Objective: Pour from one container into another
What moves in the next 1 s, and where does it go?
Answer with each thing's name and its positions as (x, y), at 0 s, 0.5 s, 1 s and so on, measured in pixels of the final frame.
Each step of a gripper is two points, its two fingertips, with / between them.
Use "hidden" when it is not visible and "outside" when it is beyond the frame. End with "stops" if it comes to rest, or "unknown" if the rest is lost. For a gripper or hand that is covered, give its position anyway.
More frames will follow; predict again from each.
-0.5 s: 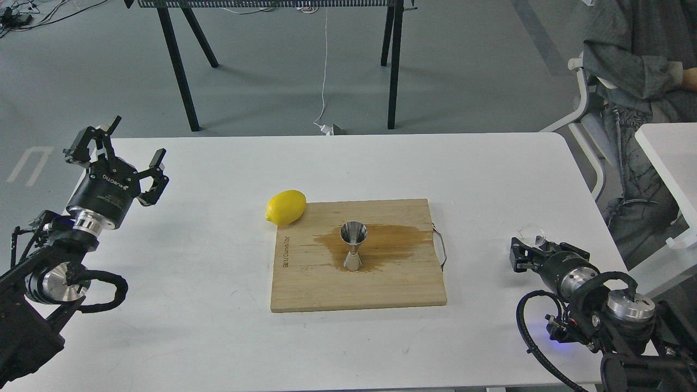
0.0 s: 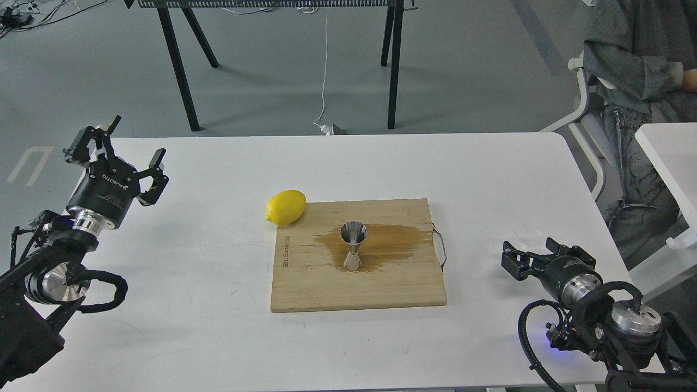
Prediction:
robot's right gripper: (549, 241)/(509, 244) (594, 230)/(546, 239) (612, 88)/(557, 122)

